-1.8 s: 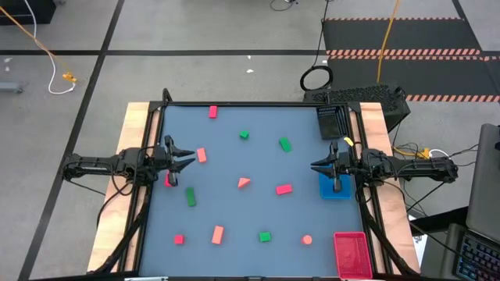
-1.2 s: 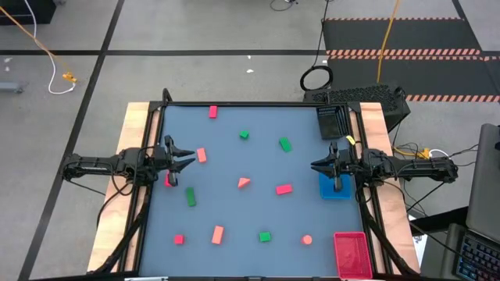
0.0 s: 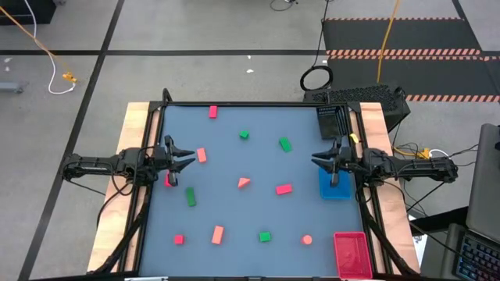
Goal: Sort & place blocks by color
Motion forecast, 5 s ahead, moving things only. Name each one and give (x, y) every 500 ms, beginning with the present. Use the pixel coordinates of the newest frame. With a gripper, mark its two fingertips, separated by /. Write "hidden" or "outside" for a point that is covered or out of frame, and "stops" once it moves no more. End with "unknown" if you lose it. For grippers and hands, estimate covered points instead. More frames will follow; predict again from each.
robot's left gripper: (195, 153)/(196, 159) (195, 153)/(196, 159) (195, 153)/(196, 159) (195, 153)/(196, 159) (195, 153)/(196, 159) (195, 153)/(196, 159) (194, 153)/(195, 159) (190, 135)/(192, 141) (208, 118)/(218, 128) (219, 120)/(226, 129) (220, 121)/(227, 130)
robot's right gripper: (311, 161)/(311, 157) (313, 157)/(315, 146) (307, 149)/(310, 137) (286, 152)/(289, 140) (280, 155)/(283, 143) (280, 154)/(283, 142) (280, 153)/(283, 142) (277, 150)/(281, 139) (276, 143)/(281, 134) (278, 141)/(284, 134) (280, 145)/(285, 138)

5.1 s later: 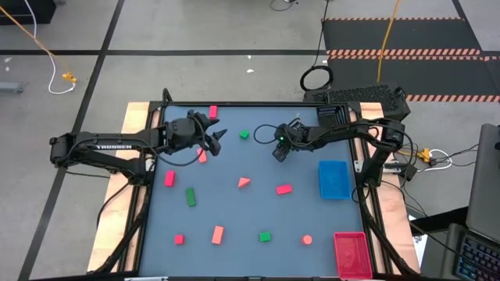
green wedge block: hidden hidden hidden (317, 118) (315, 123) hidden hidden hidden hidden hidden (326, 123)
robot's left gripper: (220, 120)/(227, 130) (220, 121)/(227, 129) (222, 124)/(229, 134) (224, 127)/(231, 137) (225, 127)/(231, 137) (225, 127)/(232, 136) (227, 128)/(233, 138) (226, 128)/(233, 138) (226, 129)/(232, 139) (223, 128)/(230, 137) (221, 127)/(228, 136)
robot's right gripper: (281, 145)/(285, 139) (282, 144)/(285, 139) (294, 128)/(297, 123) (311, 114)/(316, 110) (308, 123)/(312, 119) (316, 127)/(321, 124) (327, 120)/(332, 116) (329, 118)/(334, 115) (324, 119)/(336, 112) (305, 123)/(316, 114) (292, 178)/(291, 162)

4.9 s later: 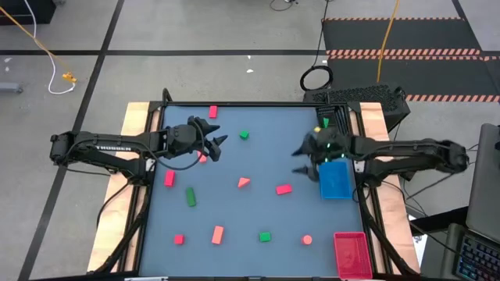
red rectangular block: (284, 189) (284, 189) (284, 189) (286, 187) (299, 176) (311, 178) (323, 180) (329, 181) stops
robot's right gripper: (291, 170)/(291, 156) (288, 195)/(285, 179) (284, 196)/(283, 183) (284, 193)/(283, 187) (302, 175)/(303, 169) (324, 171)/(327, 167) (328, 179)/(331, 174) (327, 180)/(332, 172) (305, 179)/(306, 170) (282, 185)/(282, 173) (258, 187)/(257, 176)

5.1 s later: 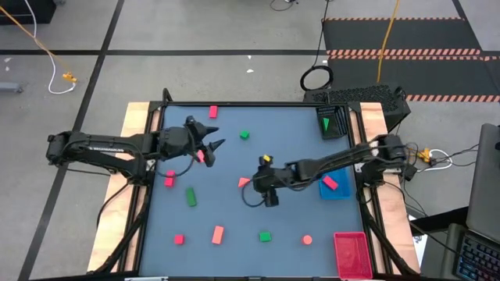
robot's left gripper: (219, 129)/(225, 140) (210, 131)/(215, 142) stops
robot's right gripper: (254, 188)/(253, 177) (244, 184)/(243, 173) (243, 186)/(242, 175) (243, 187)/(242, 176) (242, 185)/(241, 179) (242, 180)/(242, 179) (238, 180)/(237, 171) (234, 184)/(233, 170) (233, 186)/(233, 172) (233, 184)/(232, 178) (239, 182)/(238, 177)

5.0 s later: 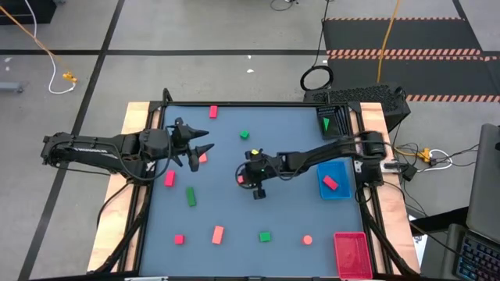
orange triangular block: (241, 179) (288, 200) (323, 226) hidden hidden hidden hidden hidden hidden hidden hidden
robot's left gripper: (210, 133)/(215, 144) (210, 133)/(215, 144) (210, 131)/(215, 143) (211, 122)/(216, 135) stops
robot's right gripper: (239, 182)/(238, 177) (289, 201)/(288, 195) (324, 229)/(324, 223) (341, 243)/(344, 237) (351, 244)/(357, 235) (337, 237)/(344, 224) (312, 238)/(315, 223) (308, 246)/(307, 231) (307, 248)/(305, 232) (306, 245)/(305, 236) (309, 246)/(308, 239)

